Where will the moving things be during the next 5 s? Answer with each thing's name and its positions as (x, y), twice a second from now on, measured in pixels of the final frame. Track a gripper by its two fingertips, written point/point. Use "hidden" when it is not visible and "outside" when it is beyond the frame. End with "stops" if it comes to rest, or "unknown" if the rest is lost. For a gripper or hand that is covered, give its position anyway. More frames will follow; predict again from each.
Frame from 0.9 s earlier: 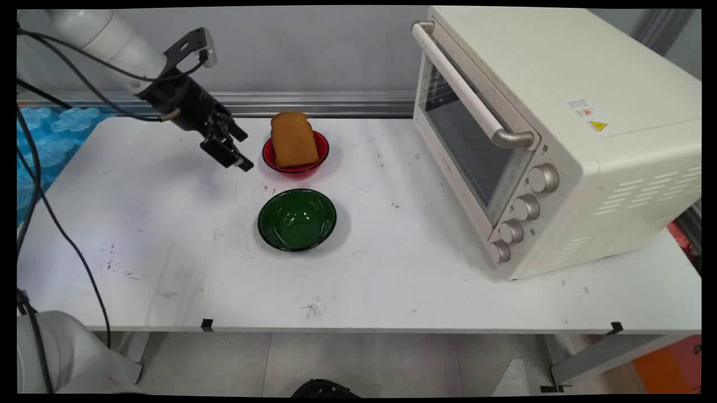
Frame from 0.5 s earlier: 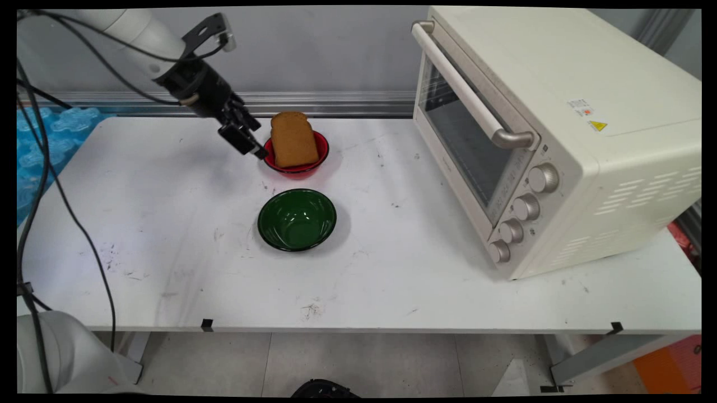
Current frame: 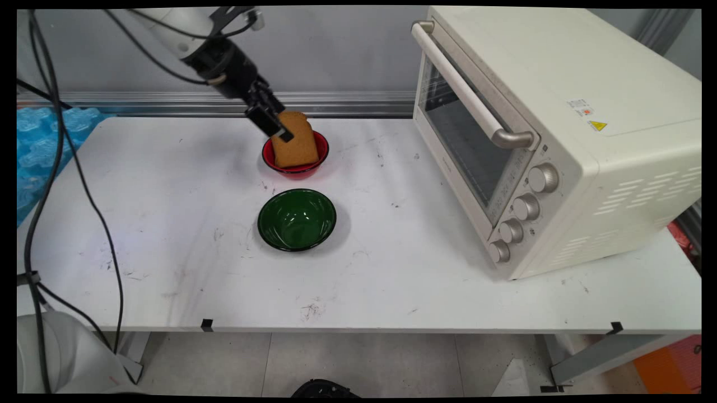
black robot gripper: (289, 139)/(281, 110) (321, 114)/(312, 86) (346, 86)/(339, 67) (371, 58)/(366, 49) (401, 38)/(397, 31) (426, 32)/(422, 26) (448, 32)/(443, 26) (456, 42)/(451, 36) (459, 52)/(455, 45) (461, 61)/(457, 54) (462, 69)/(457, 63)

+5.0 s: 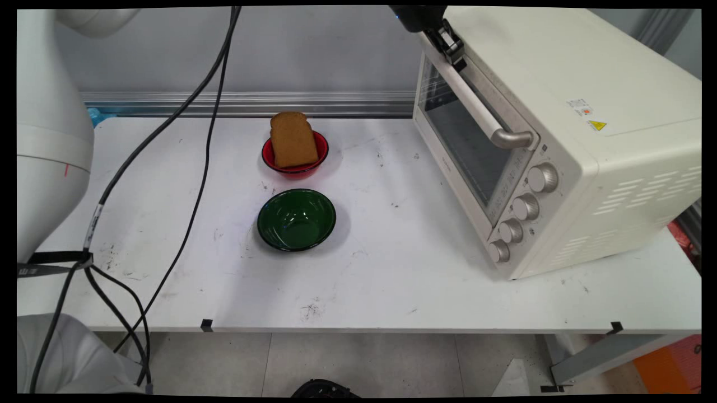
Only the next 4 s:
glass oven door with handle: (466, 122) (463, 123) (455, 126) (448, 129) (441, 133) (434, 137) (425, 143) (416, 149) (407, 156)
black robot gripper: (462, 69)/(457, 63) (456, 75)/(452, 68) (444, 83)/(439, 76) (433, 95)/(428, 87) (423, 105)/(418, 97) (407, 110)/(402, 103) (392, 120)/(388, 113) (379, 133)/(374, 126) (365, 146)/(361, 138)

